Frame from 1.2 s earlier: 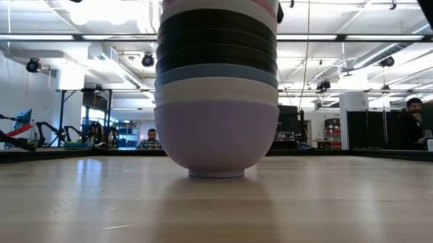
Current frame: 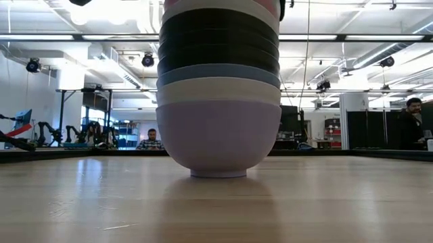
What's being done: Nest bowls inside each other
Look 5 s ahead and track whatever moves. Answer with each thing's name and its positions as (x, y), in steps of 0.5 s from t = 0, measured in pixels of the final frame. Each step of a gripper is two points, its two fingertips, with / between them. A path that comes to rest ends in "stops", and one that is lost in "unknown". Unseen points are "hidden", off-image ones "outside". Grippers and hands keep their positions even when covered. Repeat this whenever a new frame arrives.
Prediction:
robot's left gripper: outside outside outside outside outside outside (100, 10)/(100, 10) (108, 61)/(108, 61) (106, 69)/(106, 69) stops
robot's right gripper: outside outside outside outside outside outside outside (332, 29)/(330, 34) (327, 46)/(325, 51) stops

